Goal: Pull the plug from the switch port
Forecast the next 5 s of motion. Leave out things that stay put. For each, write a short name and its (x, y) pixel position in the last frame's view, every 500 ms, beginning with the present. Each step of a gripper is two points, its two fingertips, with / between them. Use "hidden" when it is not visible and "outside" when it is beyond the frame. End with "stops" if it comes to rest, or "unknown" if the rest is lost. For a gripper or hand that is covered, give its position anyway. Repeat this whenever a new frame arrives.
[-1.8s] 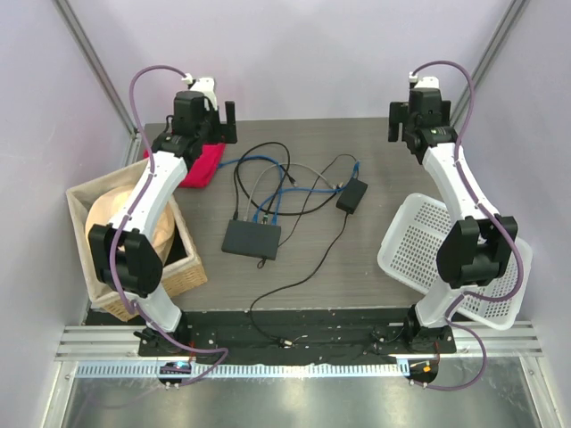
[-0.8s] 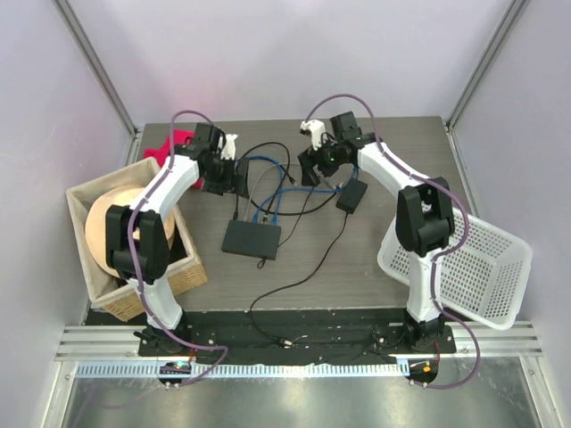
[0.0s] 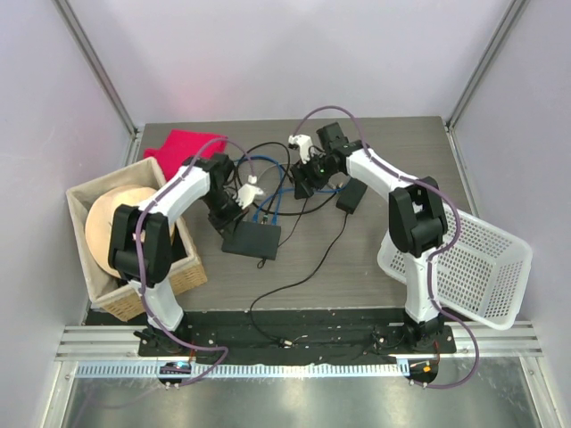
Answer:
black network switch: (252, 239) (252, 239) (259, 230) (263, 226) (269, 225) (273, 224) (279, 218) (283, 204) stops
grey ethernet cable: (282, 175) (282, 175) (291, 170) (296, 167) (305, 167) (312, 168) (322, 169) (347, 179) stops
black ethernet cable: (259, 165) (259, 165) (269, 159) (275, 155) (284, 156) (291, 156) (310, 158) (340, 161) stops
black ethernet cable: (273, 192) (273, 192) (283, 186) (288, 183) (296, 183) (302, 184) (313, 187) (333, 198) stops
blue ethernet cable: (263, 177) (263, 177) (272, 170) (277, 166) (286, 165) (291, 164) (306, 163) (336, 171) stops
blue ethernet cable: (313, 190) (313, 190) (321, 185) (326, 182) (332, 184) (337, 185) (346, 185) (366, 194) stops
black power adapter: (352, 195) (352, 195) (353, 195) (354, 195) (358, 197) (361, 198) (369, 203) (388, 219) (390, 220) (390, 220) hidden
robot's left gripper: (231, 241)/(231, 241) (220, 251)/(220, 251) (228, 239)/(229, 239) (234, 234)/(235, 234) (239, 232)/(240, 232) (242, 227)/(243, 227) (253, 231)/(253, 231) (264, 208)/(264, 208) (248, 200)/(258, 200) (244, 208)/(260, 209) (241, 213)/(257, 219)
robot's right gripper: (296, 197)/(306, 187) (287, 213)/(294, 203) (288, 215)/(294, 206) (295, 215)/(301, 205) (296, 216)/(303, 206) (300, 218)/(307, 207) (302, 219)/(309, 208) (305, 225)/(313, 215) (299, 196)/(308, 185) (289, 183)/(291, 181) (286, 200)/(286, 200)

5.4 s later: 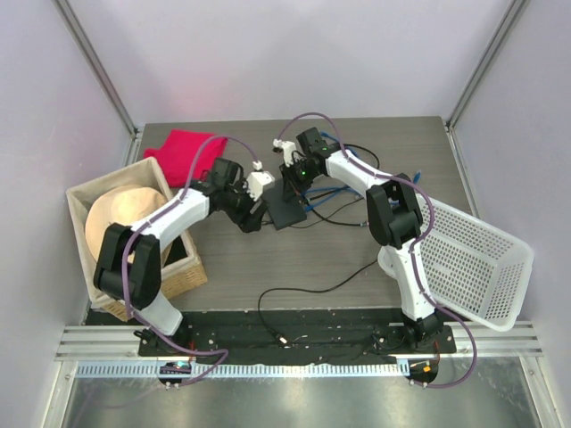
black network switch: (283, 203) (283, 203) (283, 203) (283, 203) (283, 203) (284, 203) (285, 203) (286, 203) (282, 205) (274, 210) (270, 215)
grey ethernet cable: (349, 179) (349, 179) (349, 179) (349, 179) (349, 179) (349, 179) (349, 179) (349, 179) (347, 181) (343, 184) (340, 188)
black ethernet cable: (342, 161) (342, 161) (342, 161) (342, 161) (342, 161) (342, 161) (342, 161) (342, 161) (339, 163) (332, 167) (326, 172)
black ethernet cable: (335, 199) (335, 199) (335, 199) (335, 199) (335, 199) (335, 199) (335, 199) (335, 199) (332, 199) (327, 200) (322, 202)
blue ethernet cable: (338, 171) (338, 171) (338, 171) (338, 171) (338, 171) (338, 171) (338, 171) (338, 171) (337, 173) (332, 177) (327, 181)
blue ethernet cable: (368, 194) (368, 194) (368, 194) (368, 194) (368, 194) (368, 194) (368, 194) (368, 194) (365, 196) (359, 199) (353, 202)
robot's left gripper: (247, 213)/(260, 227) (261, 216)/(268, 227) (269, 215)/(274, 224) (268, 216)/(273, 224) (268, 217)/(272, 224) (272, 223)/(272, 224) (273, 224)/(274, 224) (275, 224)/(275, 224) (273, 225)/(273, 225) (257, 226)/(257, 226) (253, 238)/(253, 238)

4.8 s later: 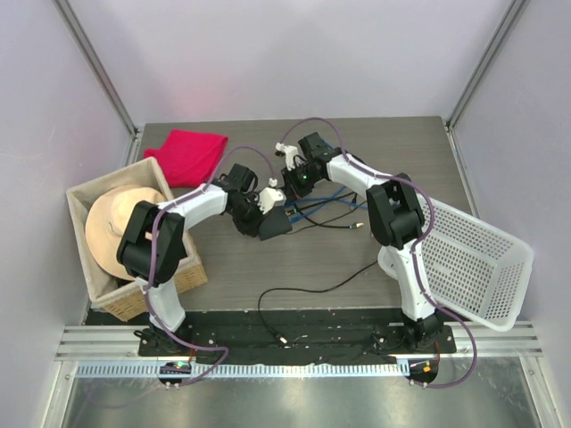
grey ethernet cable: (340, 188) (340, 188) (340, 188) (340, 188) (340, 188) (345, 195) (350, 202) stops
black ethernet cable: (326, 172) (326, 172) (321, 170) (321, 170) (321, 170) (330, 174) (339, 177) stops
blue ethernet cable: (327, 181) (327, 181) (326, 183) (326, 183) (326, 183) (335, 190) (345, 198) stops
blue ethernet cable: (353, 202) (353, 202) (349, 203) (349, 203) (349, 203) (352, 210) (356, 217) stops
robot's left gripper: (255, 234)/(255, 234) (255, 237)/(255, 238) (232, 225)/(232, 225) (226, 185)/(246, 191) (238, 198)/(252, 200) (254, 193)/(264, 196) (256, 193)/(267, 196) (254, 194)/(268, 195) (258, 202)/(270, 202) stops
robot's right gripper: (288, 202)/(288, 202) (287, 205)/(287, 205) (287, 202)/(287, 202) (290, 187)/(290, 187) (315, 190)/(315, 190) (314, 206)/(314, 206) (317, 199)/(317, 199) (300, 177)/(304, 173) (295, 191)/(298, 188) stops

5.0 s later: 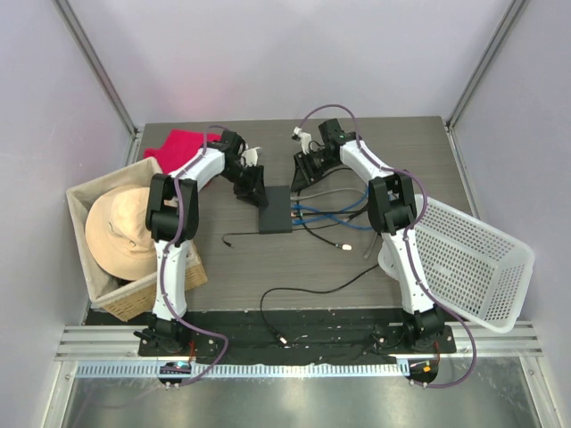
black ethernet cable: (339, 177) (339, 177) (339, 177) (339, 177) (340, 177) (348, 176) (380, 177) (378, 177) (373, 180) stops
black ethernet cable: (331, 206) (331, 206) (331, 206) (331, 206) (332, 206) (338, 207) (350, 204) stops
blue ethernet cable: (345, 198) (345, 198) (345, 198) (345, 198) (345, 198) (346, 199) (358, 207) stops
robot's right gripper: (292, 189)/(296, 187) (293, 192)/(295, 190) (293, 192)/(295, 190) (293, 192)/(295, 190) (293, 192)/(295, 190) (314, 189)/(315, 187) (358, 154)/(360, 152) (374, 127)/(395, 123) (307, 176)/(314, 171) (303, 195)/(311, 191) (298, 200)/(304, 197)

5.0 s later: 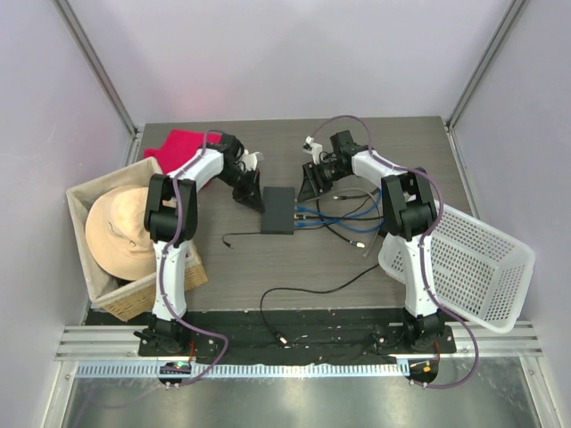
robot's right gripper: (298, 200)/(304, 197) (297, 201)/(301, 199) (297, 201)/(299, 200) (298, 199)/(298, 199) (297, 199)/(300, 198) (298, 202)/(300, 202) (299, 203)/(300, 203) (299, 202)/(300, 202) (299, 203)/(301, 203) (303, 207)/(304, 207) (307, 210)/(308, 210)

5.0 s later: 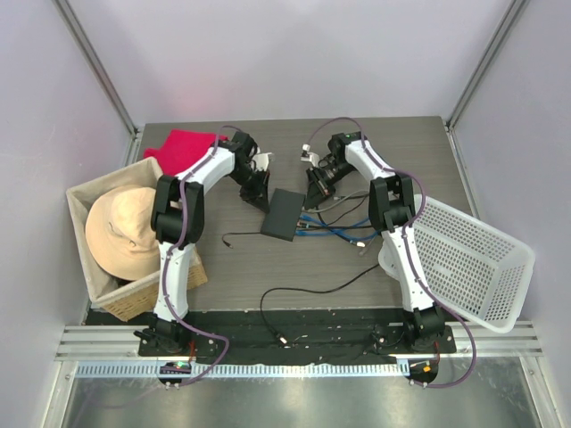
grey ethernet cable: (359, 206) (361, 206) (358, 200) (358, 200) (362, 198) (384, 189) (398, 172) stops
black ethernet cable: (373, 180) (373, 179) (374, 168) stops
blue ethernet cable: (361, 224) (361, 224) (361, 224) (361, 224) (361, 223) (362, 217) (362, 217) (362, 217) (359, 209) stops
robot's right gripper: (306, 210)/(308, 210) (318, 212)/(318, 212) (363, 176)/(363, 176) (348, 175)/(364, 166) (355, 190)/(369, 179) (388, 156)/(388, 156) (369, 151)/(384, 146) (307, 201)/(312, 200) (295, 195)/(299, 194) (298, 202)/(304, 201) (300, 208)/(304, 208)

